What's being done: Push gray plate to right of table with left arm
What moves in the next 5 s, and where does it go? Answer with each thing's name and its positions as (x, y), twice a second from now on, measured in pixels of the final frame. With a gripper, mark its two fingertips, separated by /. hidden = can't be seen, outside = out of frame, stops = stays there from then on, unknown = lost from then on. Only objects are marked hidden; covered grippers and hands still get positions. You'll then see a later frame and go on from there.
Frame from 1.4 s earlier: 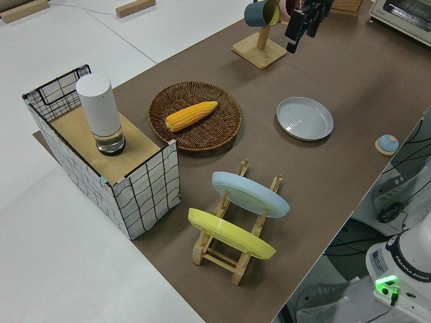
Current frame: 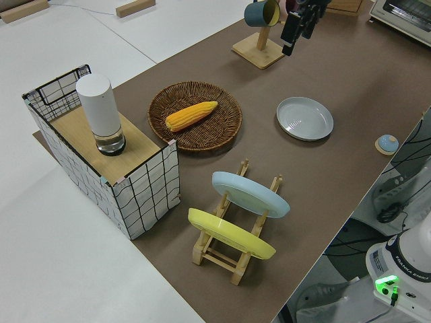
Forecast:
gray plate: (305, 119) (305, 119) (305, 119) (305, 119) (305, 119) (305, 118) (302, 113) (302, 108) (315, 99) (327, 90) (341, 80)
black robot gripper: (286, 54)/(306, 38) (280, 77)/(298, 61) (274, 101)/(291, 84) (276, 113)/(290, 99) (279, 123)/(290, 112) (282, 131)/(290, 122) (284, 128)/(289, 122) (288, 124)/(292, 121) (303, 115)/(306, 112) (317, 106)/(320, 102) (331, 96)/(334, 93)

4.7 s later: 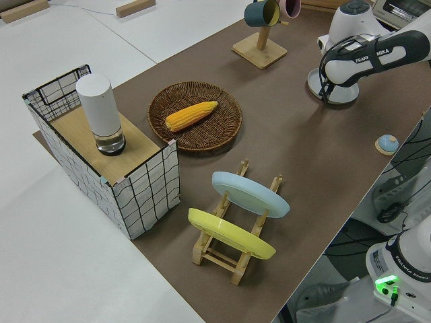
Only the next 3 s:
gray plate: (333, 86) (347, 76) (352, 72) stops
black robot gripper: (324, 102)/(327, 98) (338, 91)/(340, 88) (341, 88)/(347, 81) (335, 83)/(345, 72) (320, 73)/(334, 58) (297, 59)/(315, 42) (291, 44)/(311, 25)

